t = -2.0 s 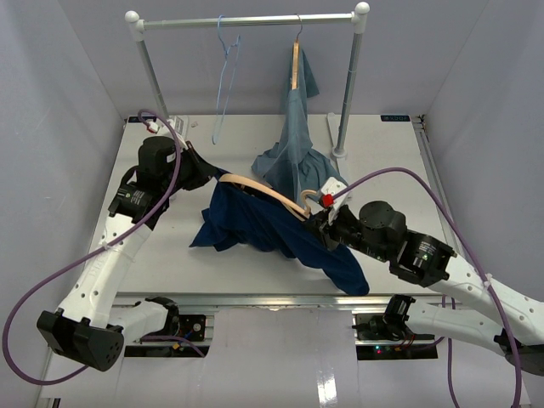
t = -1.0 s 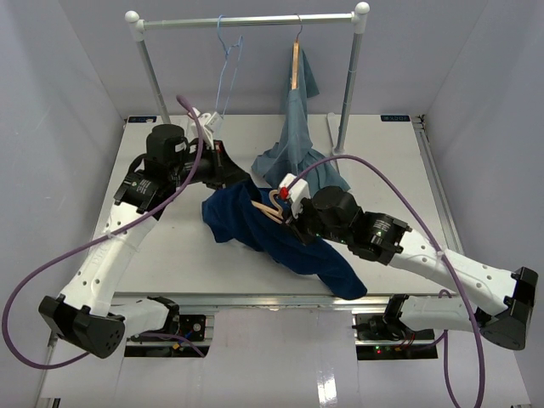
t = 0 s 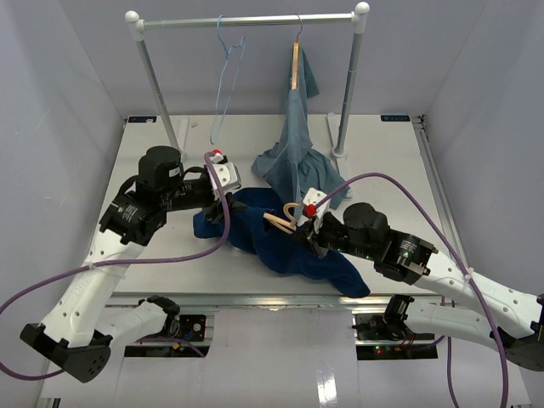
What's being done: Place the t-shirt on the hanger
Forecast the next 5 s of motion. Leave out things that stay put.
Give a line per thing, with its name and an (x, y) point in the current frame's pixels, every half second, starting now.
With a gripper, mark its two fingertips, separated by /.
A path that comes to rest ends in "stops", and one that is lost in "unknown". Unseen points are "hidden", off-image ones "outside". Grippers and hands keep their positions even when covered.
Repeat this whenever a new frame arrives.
navy blue t-shirt: (279, 242) (277, 243) (277, 243) (279, 242) (284, 243) (285, 247) (281, 248) (280, 247) (279, 249) (281, 251) (283, 255)
robot's left gripper: (242, 187)/(247, 206) (254, 199)/(255, 219) (261, 212)/(261, 212) (258, 184)/(261, 199) (255, 206)/(255, 223) (257, 208)/(257, 227) (262, 217)/(262, 227) (262, 219)/(262, 224) (258, 211)/(258, 216) (259, 217)/(259, 221) (257, 223)/(257, 228)
robot's right gripper: (290, 236)/(292, 232) (288, 240)/(290, 236) (289, 241)/(291, 237) (291, 237)/(293, 233) (293, 234)/(296, 230) (293, 240)/(295, 236) (291, 238)/(292, 234) (294, 237)/(296, 232) (316, 227)/(329, 213) (299, 222)/(317, 193) (271, 223)/(286, 192)

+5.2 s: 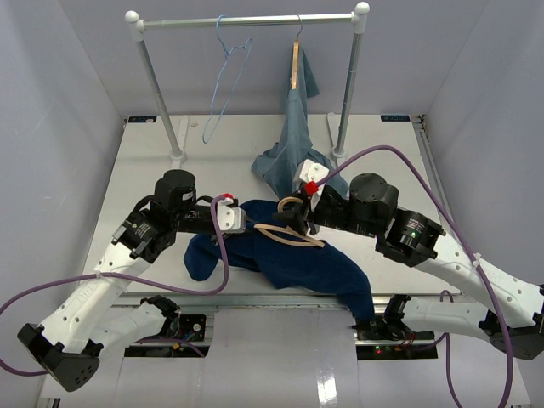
navy blue t-shirt: (284, 257) (286, 253) (292, 253) (294, 252) (294, 251) (291, 251) (283, 251) (268, 253) (235, 238) (230, 218) (226, 182)
beige hanger with thick hook: (288, 233) (293, 229) (295, 228) (293, 226) (291, 226) (287, 227) (276, 224) (252, 218) (213, 198) (224, 171) (232, 121)
robot's left gripper: (258, 226)/(258, 230) (259, 202)/(260, 227) (252, 195)/(257, 216) (252, 198)/(256, 225) (261, 209)/(262, 234) (264, 227)/(264, 232) (253, 235)/(254, 239) (230, 235)/(233, 238) (200, 219)/(205, 220) (212, 180)/(217, 182) (214, 141)/(219, 143)
robot's right gripper: (272, 215)/(277, 202) (279, 216)/(280, 214) (285, 213)/(286, 212) (284, 214)/(285, 213) (274, 213)/(274, 212) (272, 213)/(272, 212) (271, 226)/(281, 197) (326, 198)/(351, 167) (337, 193)/(365, 165) (336, 196)/(364, 169) (336, 199)/(364, 173)

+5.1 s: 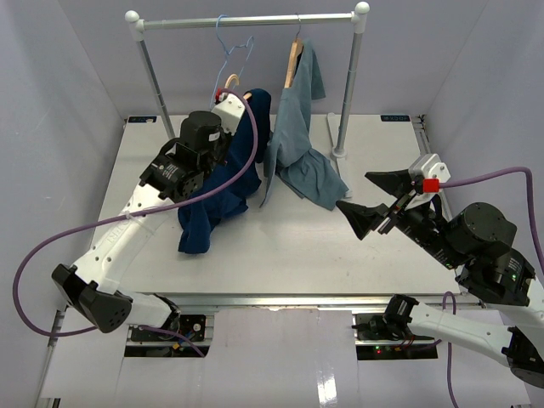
navy blue t-shirt: (225, 175) (239, 143) (243, 138) (242, 144) (245, 140) (248, 123) (251, 117) (252, 118) (250, 121) (247, 122) (245, 121)
beige hanger with thick hook: (234, 110) (243, 80) (245, 71) (252, 74) (260, 70) (258, 52) (260, 45) (264, 48) (263, 53) stops
robot's left gripper: (216, 138)/(221, 140) (226, 102)/(231, 104) (211, 86)/(216, 88) (234, 104)/(239, 107) (238, 95)/(243, 97) (238, 78)/(243, 81) (242, 72)/(247, 74) (249, 78)/(254, 80) (231, 75)/(258, 87) (213, 151)/(241, 162) (243, 201)/(261, 214)
robot's right gripper: (336, 199)/(364, 173) (334, 202)/(362, 176) (334, 203)/(362, 177) (331, 205)/(359, 179) (333, 207)/(361, 181) (331, 207)/(358, 181) (332, 208)/(359, 183) (332, 210)/(358, 184) (330, 210)/(357, 184) (314, 210)/(343, 196) (320, 207)/(350, 199)

